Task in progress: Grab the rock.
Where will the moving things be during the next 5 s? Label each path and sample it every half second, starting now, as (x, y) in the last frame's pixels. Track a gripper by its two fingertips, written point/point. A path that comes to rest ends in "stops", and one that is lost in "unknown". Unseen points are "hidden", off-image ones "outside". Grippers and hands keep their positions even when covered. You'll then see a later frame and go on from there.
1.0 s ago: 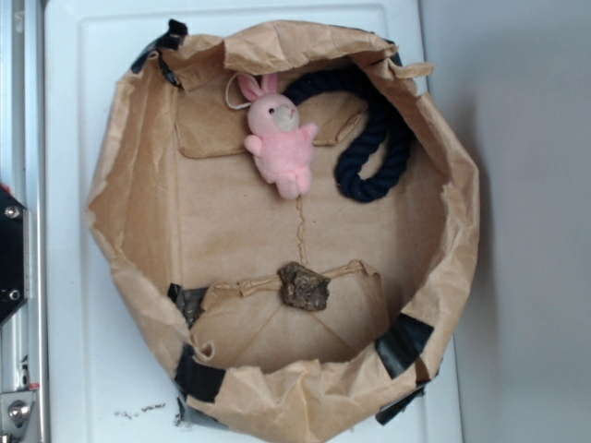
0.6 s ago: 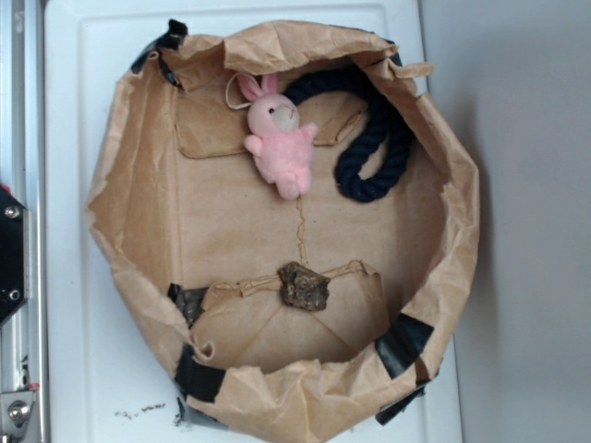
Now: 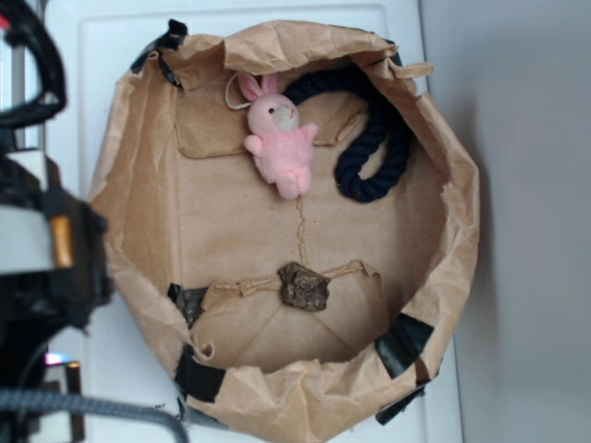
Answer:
black robot gripper: (37, 175)/(63, 367) (107, 190)/(124, 375) (235, 208)/(235, 378) (262, 208)/(262, 376) (279, 211)/(279, 367) (297, 214)/(297, 357) (284, 226)/(281, 346) (277, 238)/(276, 355) (337, 175)/(344, 309) (289, 178)/(297, 303) (249, 214)/(259, 330)

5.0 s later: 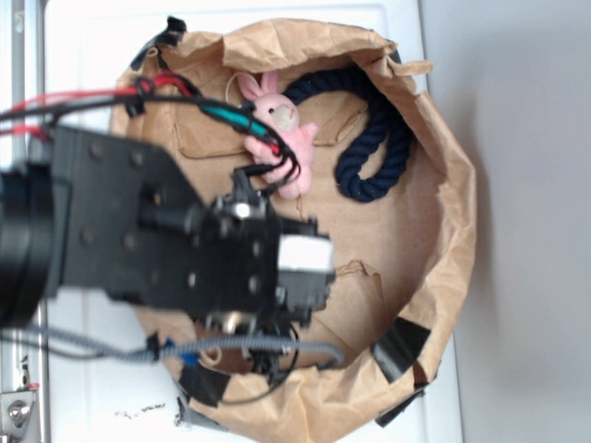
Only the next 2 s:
black robot gripper: (249, 214)/(259, 330) (286, 255)/(277, 342) (305, 263)/(294, 323) (332, 220)/(332, 290) (319, 166)/(344, 231)

